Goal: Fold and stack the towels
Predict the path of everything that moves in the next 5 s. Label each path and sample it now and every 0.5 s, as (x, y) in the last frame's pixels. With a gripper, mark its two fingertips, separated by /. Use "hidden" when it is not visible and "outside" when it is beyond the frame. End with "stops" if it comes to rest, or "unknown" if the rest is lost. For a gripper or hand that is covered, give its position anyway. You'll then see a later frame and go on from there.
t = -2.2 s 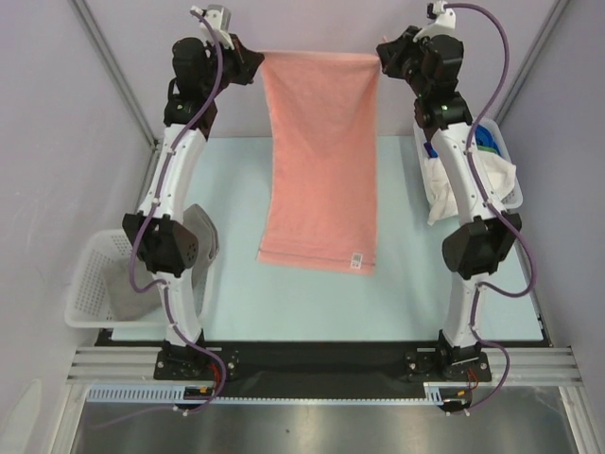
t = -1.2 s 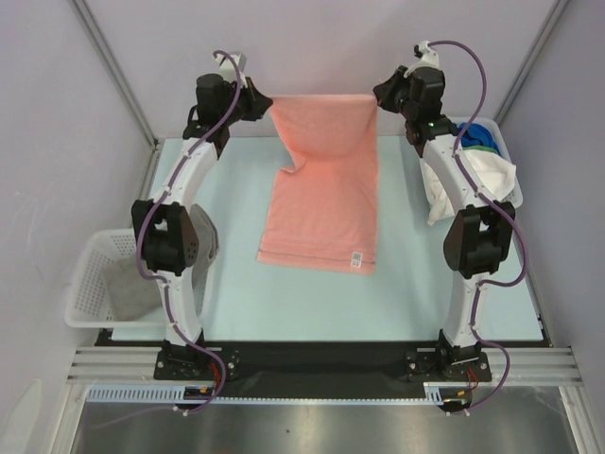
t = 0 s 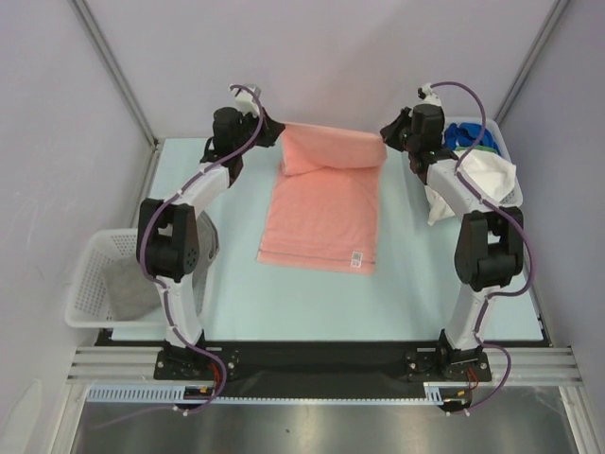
pink towel: (324, 197) (324, 202) (322, 210) (322, 219) (322, 223) stops
robot's left gripper: (282, 125)/(282, 125) (278, 131)/(278, 131) (273, 156)/(274, 156) (273, 214)/(276, 214) (271, 231)/(272, 230) (264, 222)/(266, 222) (257, 252)/(265, 250) (254, 252)/(263, 250) (258, 256)/(266, 254) (262, 255)/(268, 253) (267, 247)/(267, 247)
robot's right gripper: (385, 132)/(385, 132) (382, 145)/(382, 145) (376, 168)/(376, 168) (368, 225)/(368, 225) (368, 235)/(368, 235) (366, 233)/(366, 233) (362, 256)/(376, 260) (371, 257)/(385, 261) (376, 262)/(381, 263) stops

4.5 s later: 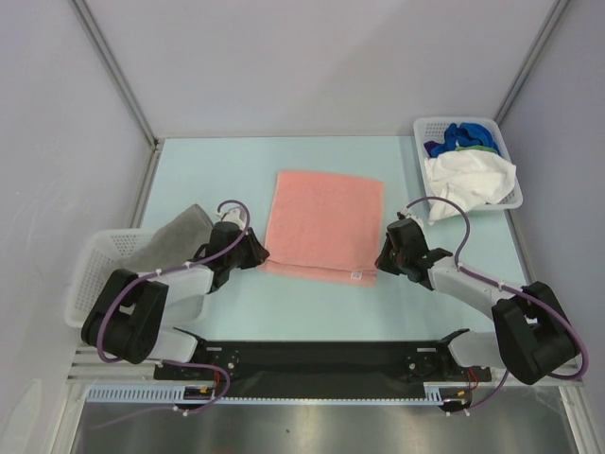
pink towel: (323, 227) (323, 226) (323, 225) (326, 198) (327, 188) (327, 191) (327, 196) (326, 199) (325, 208) (324, 216) (323, 223)
robot's left gripper: (263, 254)/(268, 253) (267, 245)/(267, 245) (285, 162)/(285, 162) (284, 97)/(284, 97) (282, 77)/(282, 77) (279, 95)/(279, 95) (272, 103)/(272, 103) (267, 108)/(267, 108) (264, 131)/(264, 131) (259, 141)/(259, 141) (259, 182)/(259, 182)
robot's right gripper: (376, 262)/(378, 263) (377, 262)/(377, 262) (384, 176)/(384, 176) (393, 113)/(393, 113) (396, 89)/(396, 89) (399, 111)/(399, 111) (404, 122)/(404, 122) (401, 127)/(401, 127) (400, 145)/(400, 145) (395, 163)/(395, 163) (394, 187)/(394, 187)

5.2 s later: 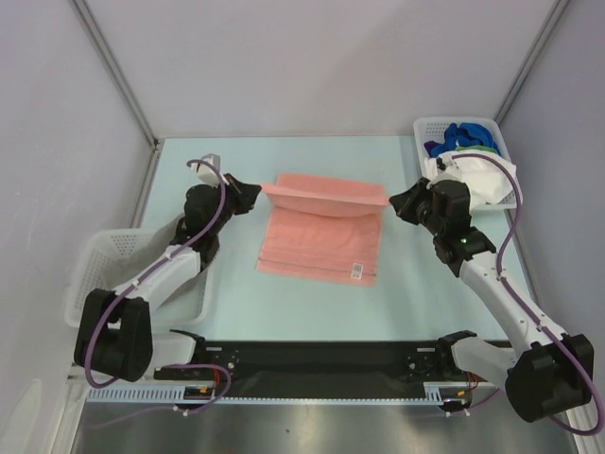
robot's left gripper: (258, 186)/(258, 186) (259, 222)/(259, 222) (258, 241)/(258, 241) (256, 258)/(259, 258) (249, 233)/(260, 231) (273, 175)/(283, 173) (276, 178)/(286, 177) stops
robot's right gripper: (393, 198)/(393, 198) (383, 237)/(383, 237) (382, 254)/(382, 254) (376, 280)/(376, 280) (375, 239)/(392, 246) (380, 192)/(391, 198) (380, 192)/(389, 197) (379, 189)/(387, 193) (379, 183)/(380, 184) (383, 188)/(391, 191) (384, 189)/(397, 194)

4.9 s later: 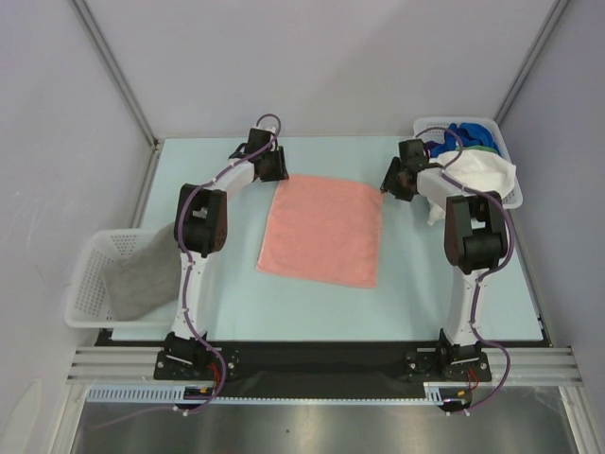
pink towel: (322, 229) (322, 229) (322, 229) (324, 226) (326, 219) (326, 222) (325, 229) (324, 237) (324, 239) stops
robot's left gripper: (279, 179)/(288, 178) (280, 179)/(288, 178) (282, 179)/(287, 178) (285, 178)/(285, 178) (282, 164)/(282, 164) (282, 175)/(282, 175) (275, 186)/(275, 186) (271, 205)/(271, 205) (270, 213)/(270, 213) (268, 216)/(268, 216) (266, 228)/(266, 228)
robot's right gripper: (384, 191)/(396, 196) (380, 187)/(392, 192) (380, 193)/(384, 194) (381, 182)/(381, 182) (383, 178)/(383, 178) (387, 183)/(387, 183) (383, 197)/(383, 197) (384, 210)/(384, 210) (384, 218)/(384, 218) (387, 223)/(387, 223) (386, 234)/(386, 234)

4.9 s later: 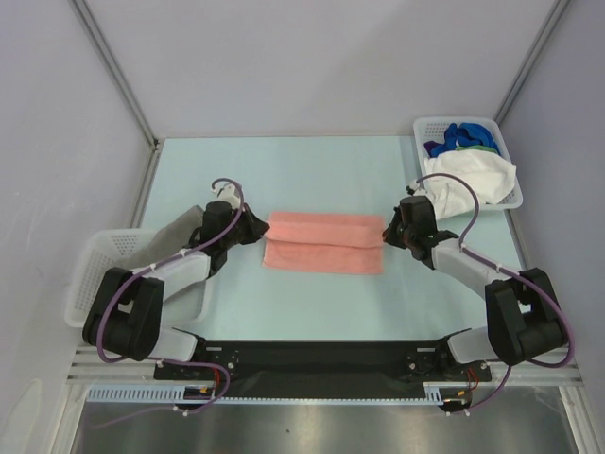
pink towel: (324, 243) (324, 243) (324, 243) (324, 243) (324, 243) (324, 243) (325, 243) (327, 242) (314, 252) (264, 257) (227, 240)
robot's left gripper: (267, 225)/(267, 225) (266, 232)/(266, 232) (266, 239)/(266, 239) (259, 239)/(262, 238) (260, 239)/(267, 238) (256, 243)/(270, 239) (263, 244)/(276, 240) (279, 241)/(280, 240) (263, 251)/(263, 251) (225, 235)/(225, 235) (199, 207)/(199, 207)
robot's right gripper: (386, 234)/(386, 234) (386, 235)/(386, 235) (383, 246)/(384, 247) (384, 244)/(396, 248) (368, 245)/(380, 247) (360, 251)/(371, 252) (362, 249)/(374, 250) (364, 248)/(376, 250) (360, 234)/(372, 236) (355, 210)/(367, 212) (356, 209)/(368, 211)

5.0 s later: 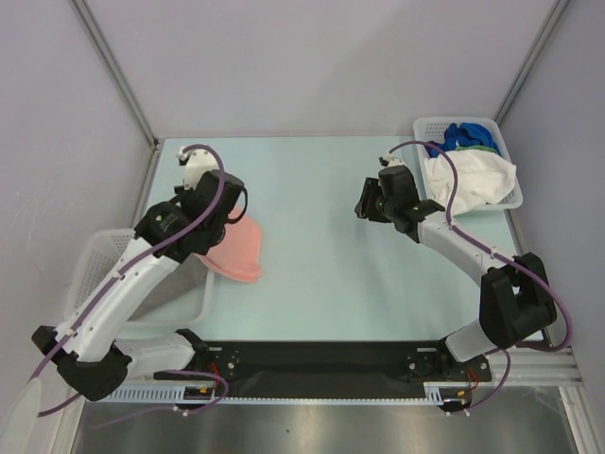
pink towel: (227, 240) (208, 221) (199, 214) (189, 207) (187, 228) (183, 241) (179, 246) (175, 250) (170, 251) stops
robot's left gripper: (198, 207)/(198, 207) (180, 189)/(180, 189) (156, 183)/(156, 183) (159, 182)/(159, 182) (138, 199)/(138, 199) (138, 229)/(138, 229) (136, 251)/(136, 251) (132, 264)/(137, 259) (113, 274)/(126, 255) (142, 235)/(160, 219) (256, 217)/(278, 219)
robot's right gripper: (356, 209)/(368, 211) (356, 209)/(368, 210) (359, 205)/(371, 207) (357, 204)/(369, 205) (357, 204)/(369, 206) (356, 206)/(368, 208) (354, 211)/(366, 213) (354, 213)/(366, 215) (354, 214)/(366, 215) (357, 212)/(371, 213) (406, 179)/(427, 187)

